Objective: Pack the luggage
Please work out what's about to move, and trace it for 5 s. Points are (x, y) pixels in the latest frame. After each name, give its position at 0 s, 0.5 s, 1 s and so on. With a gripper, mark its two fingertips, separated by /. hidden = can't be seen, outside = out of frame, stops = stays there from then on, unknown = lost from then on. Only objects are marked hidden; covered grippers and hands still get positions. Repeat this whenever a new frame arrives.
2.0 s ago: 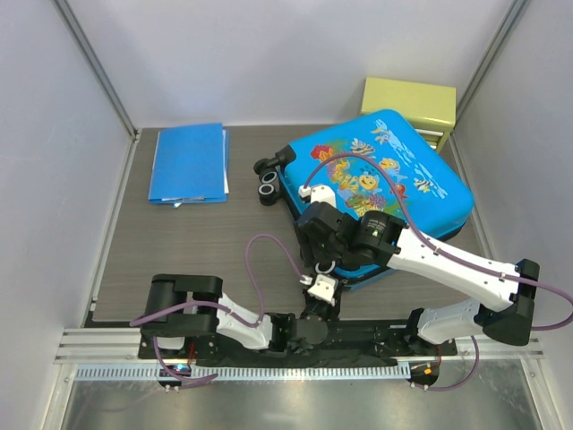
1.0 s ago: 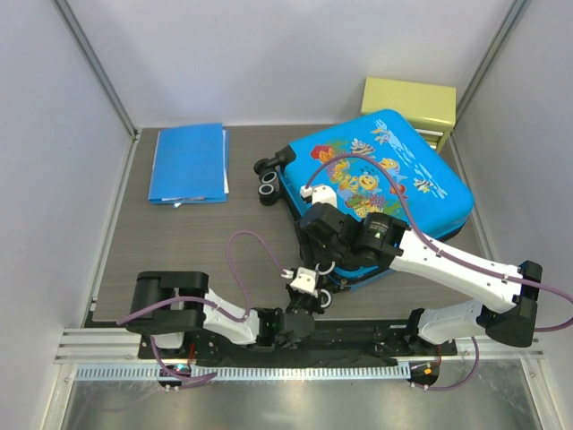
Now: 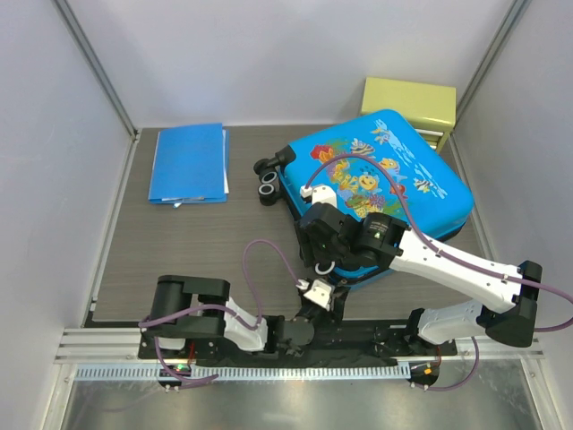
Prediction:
robot's left gripper: (326, 277)/(347, 288) (329, 274)/(346, 283) (337, 280)/(337, 281) (337, 281)/(346, 286) (333, 278)/(350, 291) (336, 280)/(352, 292) (337, 281)/(352, 294) (339, 281)/(355, 294) (338, 277)/(350, 285) (343, 280)/(343, 280) (333, 277)/(334, 277)

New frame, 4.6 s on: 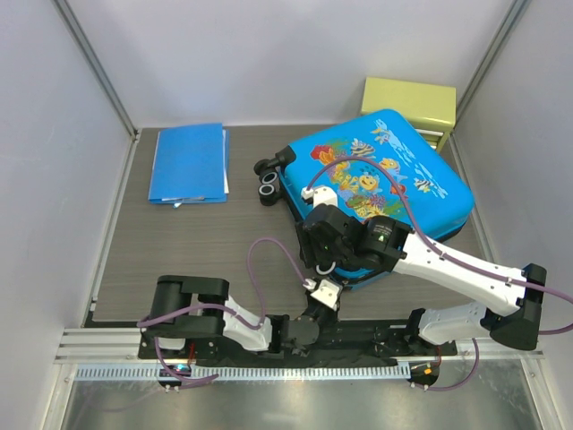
robot's left gripper: (343, 280)/(343, 280) (329, 276)/(329, 276) (328, 282)/(347, 291) (330, 279)/(351, 285) (335, 280)/(341, 282) (342, 283)/(342, 283) (329, 280)/(329, 281) (327, 279)/(331, 281) (330, 284)/(350, 294) (332, 277)/(355, 284) (339, 281)/(345, 283)

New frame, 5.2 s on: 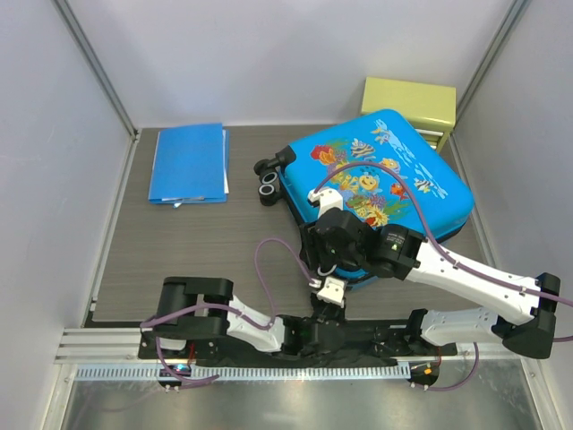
blue suitcase with fish print: (372, 198) (372, 198) (372, 198) (372, 198) (372, 198) (371, 198) (370, 198) (370, 195) (371, 190) (383, 187) (395, 187)
robot's left gripper: (343, 283)/(343, 283) (337, 283)/(337, 284) (326, 274)/(326, 274) (309, 274)/(330, 282) (250, 238)/(279, 237) (240, 136)/(270, 131) (269, 142)/(294, 138) (277, 172)/(291, 161) (273, 182)/(287, 173) (306, 221)/(321, 217) (288, 236)/(306, 232)
robot's right gripper: (303, 255)/(322, 247) (303, 254)/(322, 246) (304, 254)/(322, 246) (305, 254)/(329, 245) (363, 239)/(400, 237) (385, 228)/(422, 240) (412, 236)/(439, 259) (396, 253)/(432, 265) (373, 257)/(404, 266) (331, 261)/(360, 265) (293, 255)/(326, 251)

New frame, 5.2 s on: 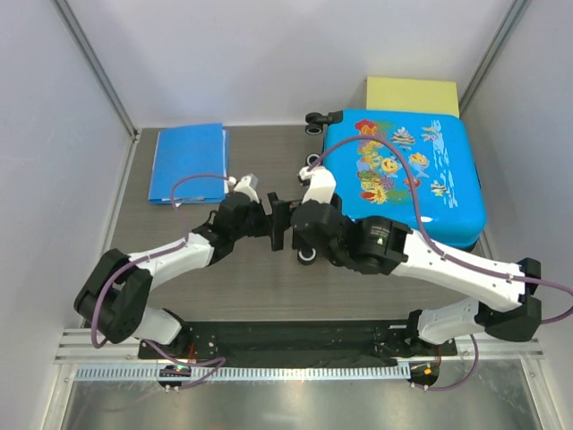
blue suitcase with fish print: (400, 186) (400, 186) (401, 186) (401, 198) (401, 209) (401, 210) (401, 210) (380, 206) (333, 198) (325, 196) (321, 195)
robot's left gripper: (270, 223)/(293, 218) (243, 215)/(269, 209) (240, 194)/(265, 184) (254, 152)/(277, 147) (278, 161)/(293, 171) (299, 166)/(312, 179) (308, 169)/(310, 171) (287, 179)/(292, 183) (234, 200)/(242, 201) (224, 207)/(234, 206) (222, 207)/(232, 204)
robot's right gripper: (272, 228)/(308, 222) (286, 182)/(318, 181) (281, 213)/(312, 210) (290, 298)/(324, 293) (287, 243)/(324, 247) (302, 226)/(338, 235) (325, 231)/(359, 243) (331, 229)/(367, 241) (310, 236)/(348, 243) (328, 257)/(364, 264) (334, 275)/(366, 281)

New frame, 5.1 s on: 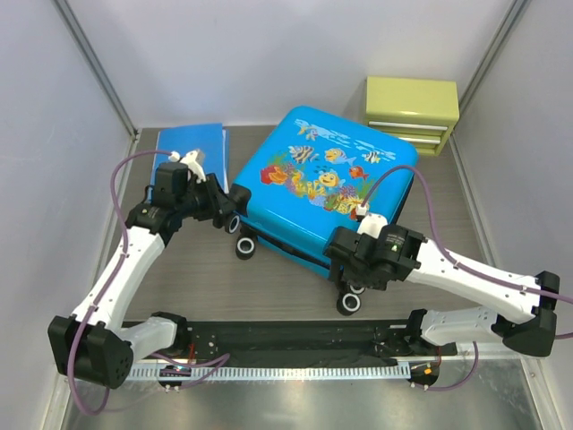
blue suitcase with fish print: (321, 194) (322, 191) (325, 186) (327, 186) (340, 187) (327, 188) (302, 185) (293, 181) (297, 175) (299, 174) (303, 170)
robot's left gripper: (222, 207)/(232, 204) (203, 213)/(203, 213) (218, 208)/(234, 204) (245, 210)/(260, 209) (261, 213)/(272, 213) (251, 221)/(263, 222) (226, 239)/(238, 238) (226, 228)/(239, 226) (232, 225)/(246, 222) (236, 225)/(249, 221) (241, 221)/(254, 216)
robot's right gripper: (335, 277)/(365, 282) (345, 275)/(367, 278) (357, 263)/(379, 265) (362, 262)/(384, 264) (379, 260)/(402, 263) (376, 267)/(399, 267) (358, 259)/(380, 254) (355, 226)/(379, 221) (369, 195)/(401, 203) (383, 221)/(391, 244) (384, 216)/(383, 233)

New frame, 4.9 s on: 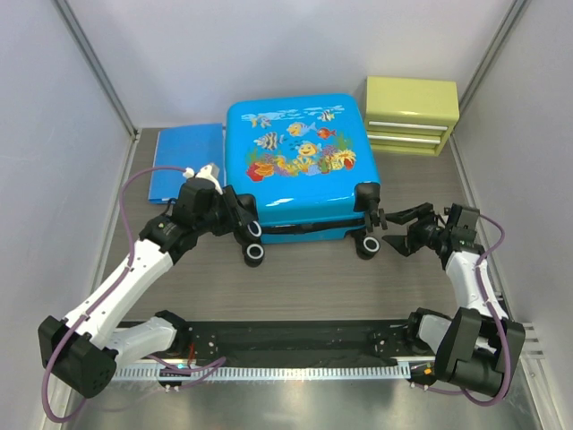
robot's left gripper: (241, 221)/(254, 217) (242, 221)/(254, 216) (242, 219)/(255, 215) (243, 219)/(255, 214) (244, 218)/(256, 213) (244, 218)/(256, 213) (245, 218)/(257, 213) (245, 218)/(257, 213) (245, 218)/(257, 212) (250, 216)/(261, 210) (252, 215)/(263, 209)
robot's right gripper: (382, 216)/(384, 236) (381, 210)/(378, 225) (376, 214)/(372, 226) (376, 211)/(371, 222) (375, 210)/(371, 217) (375, 211)/(373, 215) (373, 211)/(372, 213) (376, 210)/(376, 210) (375, 220)/(375, 220) (349, 234)/(349, 234) (363, 229)/(363, 237)

